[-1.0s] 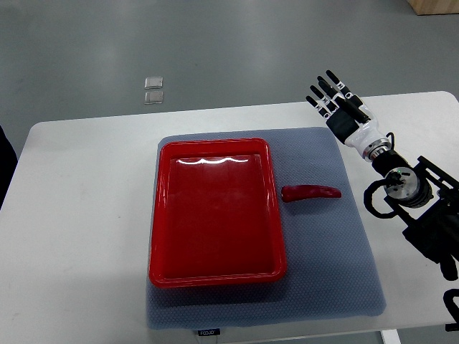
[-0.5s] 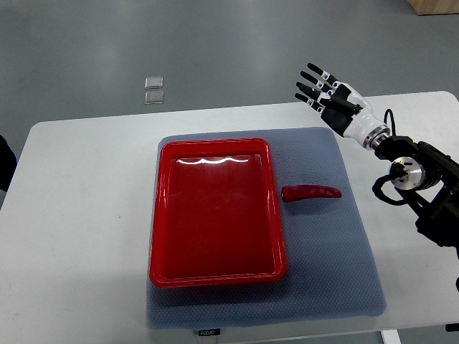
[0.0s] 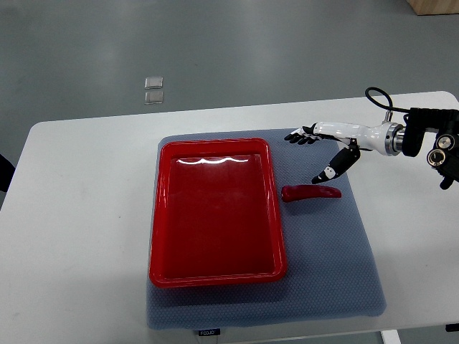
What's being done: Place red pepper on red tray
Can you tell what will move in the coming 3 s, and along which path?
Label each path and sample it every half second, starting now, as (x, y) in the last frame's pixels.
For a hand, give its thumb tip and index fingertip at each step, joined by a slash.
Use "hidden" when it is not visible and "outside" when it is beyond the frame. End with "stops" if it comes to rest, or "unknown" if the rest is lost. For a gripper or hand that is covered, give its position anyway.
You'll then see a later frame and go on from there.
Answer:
red pepper: (310, 192) (310, 192) (310, 192) (311, 192) (324, 135) (241, 163) (221, 190)
black and white robot hand: (313, 181)/(285, 138) (311, 201)/(285, 158) (310, 204)/(288, 174) (313, 200)/(296, 186) (329, 143)/(309, 129) (245, 170)/(226, 159) (223, 196)/(204, 183)

